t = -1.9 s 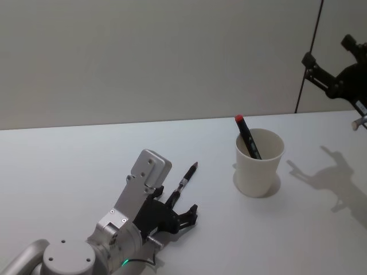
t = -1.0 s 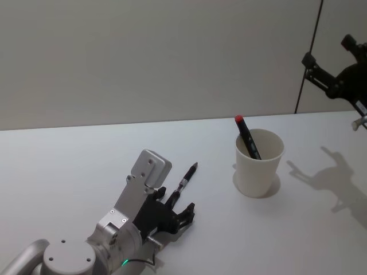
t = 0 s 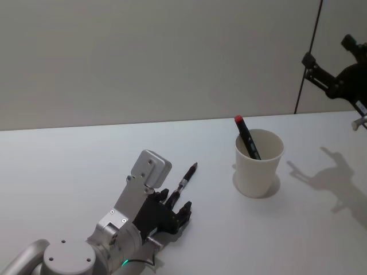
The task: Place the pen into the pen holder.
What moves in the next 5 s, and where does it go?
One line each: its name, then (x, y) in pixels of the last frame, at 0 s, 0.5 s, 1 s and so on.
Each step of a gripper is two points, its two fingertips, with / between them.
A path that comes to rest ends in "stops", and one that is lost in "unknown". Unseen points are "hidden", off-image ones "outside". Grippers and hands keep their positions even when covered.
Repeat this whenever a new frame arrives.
black ballpoint pen: (181, 185) (181, 185) (181, 185) (183, 186) (185, 187) (185, 178) (180, 138) (171, 93) (166, 57) (187, 55) (199, 56)
robot's left gripper: (166, 196)/(185, 209) (167, 197)/(184, 208) (169, 199)/(182, 207) (171, 201)/(177, 205) (171, 201)/(177, 205) (170, 191)/(176, 195) (164, 153)/(171, 157) (152, 110)/(159, 114) (143, 73)/(150, 78) (170, 73)/(177, 78) (182, 74)/(189, 79)
robot's right gripper: (306, 56)/(345, 38) (306, 56)/(345, 38) (306, 56)/(345, 38) (306, 56)/(345, 38) (306, 56)/(345, 38) (306, 56)/(345, 38) (306, 56)/(345, 38) (306, 56)/(345, 38) (305, 46)/(344, 29) (295, 24)/(330, 14) (285, 5)/(314, 4)

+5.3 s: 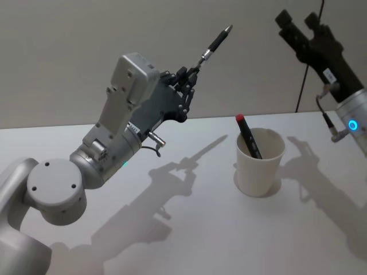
robot's right gripper: (281, 15)/(310, 16) (268, 34)/(293, 43) (245, 43)/(263, 61) (240, 46)/(257, 65) (241, 39)/(258, 58) (230, 31)/(245, 53) (214, 29)/(229, 52) (199, 30)/(215, 53) (196, 33)/(212, 55) (198, 36)/(210, 53) (203, 43)/(206, 48)

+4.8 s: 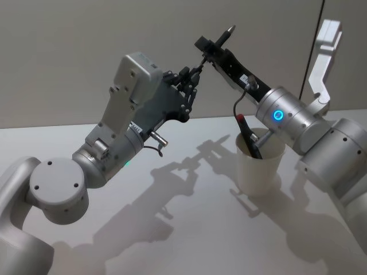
black ballpoint pen: (208, 57) (208, 57) (208, 57) (209, 54) (229, 26) (259, 12) (286, 19) (299, 54) (302, 95) (299, 106) (297, 83)
robot's left gripper: (187, 74)/(194, 79) (187, 74)/(194, 79) (186, 73)/(195, 79) (179, 65)/(205, 85) (173, 62)/(209, 89) stops
robot's right gripper: (201, 40)/(207, 50) (204, 44)/(206, 48) (204, 45)/(207, 48) (204, 44)/(207, 48) (226, 11)/(228, 15) outside (285, 0)/(289, 2) (293, 41)/(298, 40) (295, 89)/(301, 87) (290, 96)/(296, 94) (290, 67)/(296, 66)

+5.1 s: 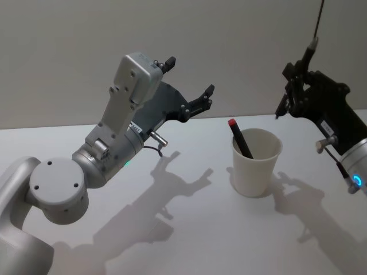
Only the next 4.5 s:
black ballpoint pen: (297, 78) (285, 92) (277, 119) (269, 146) (265, 156) stops
robot's left gripper: (173, 62)/(209, 89) (173, 62)/(209, 89) (173, 62)/(209, 89) (173, 62)/(209, 89) (173, 62)/(209, 89) (173, 62)/(209, 89) (173, 64)/(208, 90) (159, 85)/(196, 106) (152, 97)/(189, 115) (152, 97)/(189, 115)
robot's right gripper: (289, 67)/(295, 65) (277, 80)/(283, 79) (266, 88)/(276, 84) (253, 91)/(282, 83) (250, 94)/(288, 82) (298, 85)/(338, 77) (316, 83)/(357, 75) (303, 101)/(344, 91) (286, 122)/(326, 110) (282, 127)/(321, 115)

